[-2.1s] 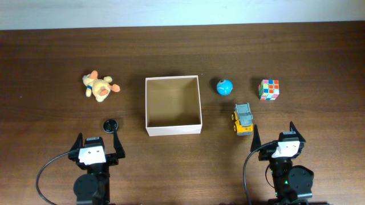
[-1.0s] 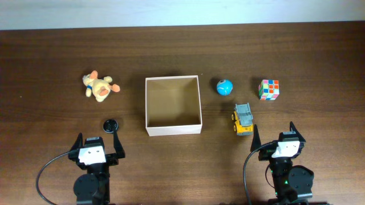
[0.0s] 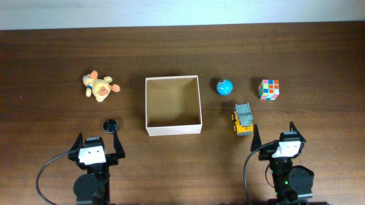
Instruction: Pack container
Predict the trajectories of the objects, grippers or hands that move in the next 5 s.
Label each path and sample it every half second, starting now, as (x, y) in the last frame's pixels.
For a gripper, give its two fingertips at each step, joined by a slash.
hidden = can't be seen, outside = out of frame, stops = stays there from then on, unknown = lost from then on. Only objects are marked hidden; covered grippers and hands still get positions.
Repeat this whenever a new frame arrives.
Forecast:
robot's right gripper: (257, 125)/(287, 123) (259, 123)/(291, 121) (257, 96)/(290, 93) (258, 79)/(289, 78) (282, 83)/(310, 92) (276, 82)/(302, 90) (272, 79)/(300, 81) (267, 79)/(294, 80) (262, 81)/(287, 83) (259, 84)/(283, 86) (258, 85)/(281, 87)

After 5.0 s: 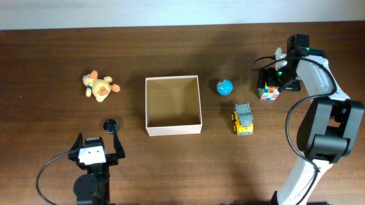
multicolored puzzle cube: (269, 90) (269, 90) (269, 90) (269, 90) (269, 90) (269, 90) (269, 90) (269, 90) (269, 90) (271, 87) (272, 70)
robot's right gripper: (258, 85)/(281, 87) (259, 85)/(281, 87) (259, 87)/(280, 87) (259, 88)/(280, 87) (259, 89)/(279, 88) (261, 89)/(277, 88) (262, 89)/(276, 88) (262, 89)/(276, 88) (263, 89)/(275, 89) (263, 88)/(276, 88) (269, 70)/(283, 69)

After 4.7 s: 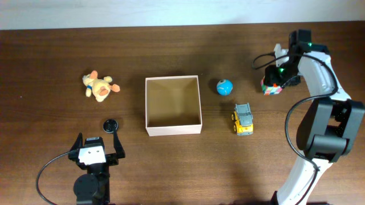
multicolored puzzle cube: (271, 85) (272, 60) (239, 51) (196, 63) (182, 75) (187, 85) (188, 85) (187, 87) (186, 90) stops
robot's right gripper: (265, 82)/(278, 82) (269, 57)/(284, 56) (229, 50)/(242, 46) (186, 67)/(198, 59) (173, 76)/(186, 70) (179, 86)/(193, 82) (179, 84)/(192, 80) (180, 86)/(194, 83) (178, 86)/(197, 82) (168, 93)/(189, 84) (156, 97)/(173, 85)

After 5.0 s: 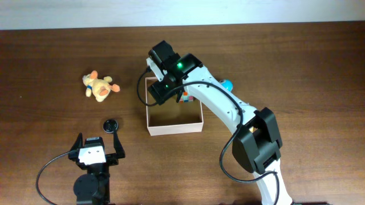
multicolored puzzle cube: (185, 92) (185, 92) (185, 92) (189, 92) (192, 92) (193, 92) (193, 92) (195, 91) (198, 89) stops
white open cardboard box: (174, 105) (174, 105) (174, 105) (175, 104) (176, 104) (177, 104) (177, 104) (178, 102) (179, 100) stops
robot's right gripper: (156, 97)/(173, 85) (163, 101)/(173, 94) (165, 103)/(171, 98) (168, 98)/(174, 94) (174, 95)/(180, 91) (174, 91)/(180, 87) (175, 91)/(181, 86) (171, 93)/(185, 83) (166, 73)/(182, 63) (218, 67)/(242, 67) (239, 84)/(262, 86)

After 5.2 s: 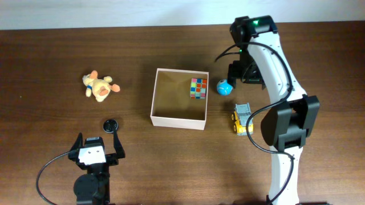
yellow and grey toy truck: (242, 119) (242, 119) (242, 119) (242, 119) (242, 119) (242, 119) (242, 119) (243, 119) (243, 119) (243, 118) (243, 103)
robot's right gripper: (236, 87)/(259, 88) (231, 82)/(258, 83) (217, 104)/(243, 103) (232, 102)/(256, 106) (234, 108)/(258, 107) (233, 114)/(255, 114) (235, 114)/(252, 114) (236, 113)/(251, 113) (237, 112)/(249, 112) (237, 111)/(248, 111) (237, 94)/(249, 94)

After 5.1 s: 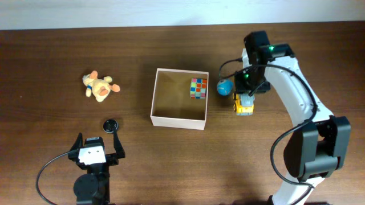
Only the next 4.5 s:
yellow and grey toy truck: (244, 100) (233, 71) (194, 64) (178, 69) (168, 82) (164, 87) (164, 87) (165, 91) stops
robot's right gripper: (238, 90)/(249, 89) (226, 60)/(238, 58) (184, 55)/(195, 52) (173, 65)/(183, 63) (158, 77)/(169, 77) (160, 78)/(170, 79) (159, 78)/(169, 78) (156, 76)/(171, 77) (158, 78)/(173, 79) (168, 83)/(176, 83)

